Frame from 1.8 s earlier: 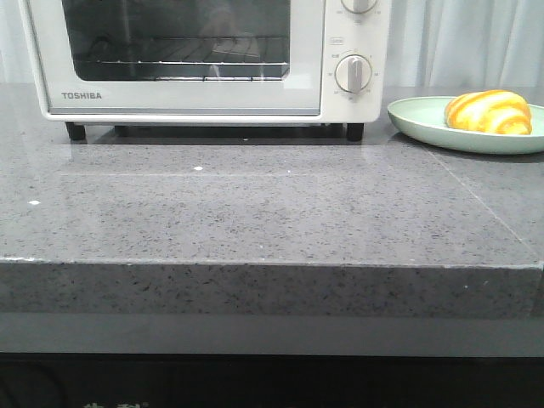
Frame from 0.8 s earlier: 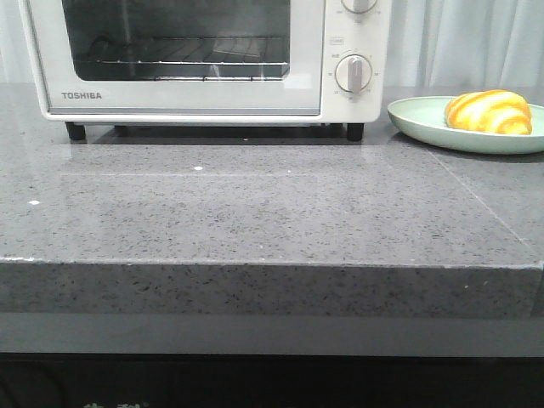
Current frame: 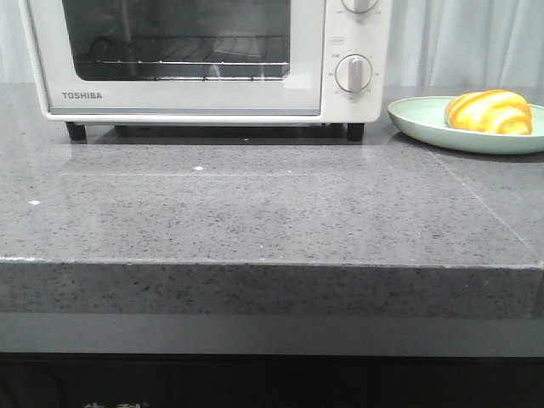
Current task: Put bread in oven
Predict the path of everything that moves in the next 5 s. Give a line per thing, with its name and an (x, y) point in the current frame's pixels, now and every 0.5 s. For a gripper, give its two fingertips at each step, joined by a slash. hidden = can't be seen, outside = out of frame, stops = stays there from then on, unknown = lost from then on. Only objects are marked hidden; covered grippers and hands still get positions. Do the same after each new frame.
glass oven door: (177, 51) (177, 51) (177, 51) (177, 51) (177, 51) (176, 51) (176, 52) (174, 53) (165, 127) (165, 142) (166, 148)

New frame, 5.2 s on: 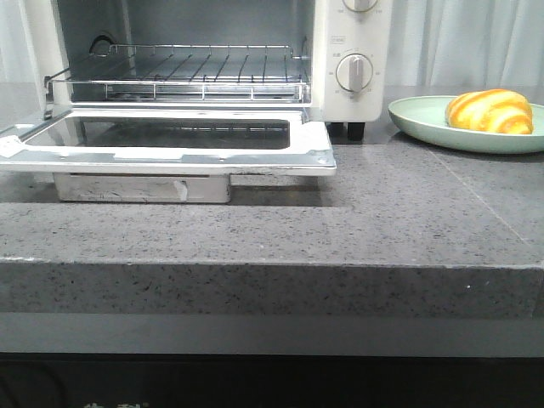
yellow croissant: (489, 113) (489, 113) (488, 113) (485, 112) (483, 102) (442, 69) (401, 36) (282, 40) (235, 36) (221, 40) (217, 48)
robot's right gripper: outside (513, 85)/outside (478, 118)/(533, 121) (484, 125)/(520, 127) (496, 94)/(533, 96) outside (463, 18)/(503, 22) (287, 53)/(331, 56) (228, 37)/(270, 35) (199, 56)/(247, 54) (187, 54)/(253, 52)

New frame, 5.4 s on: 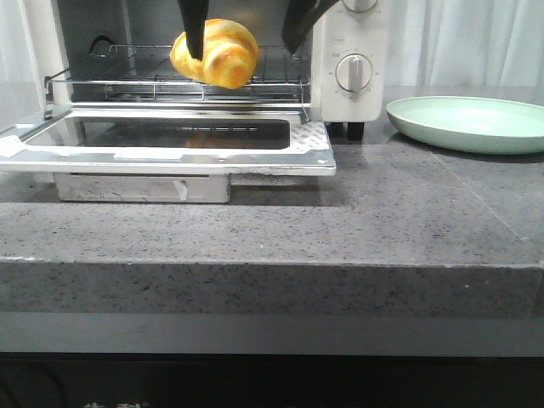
robot's right gripper: (205, 42)/(276, 39) outside outside outside stops

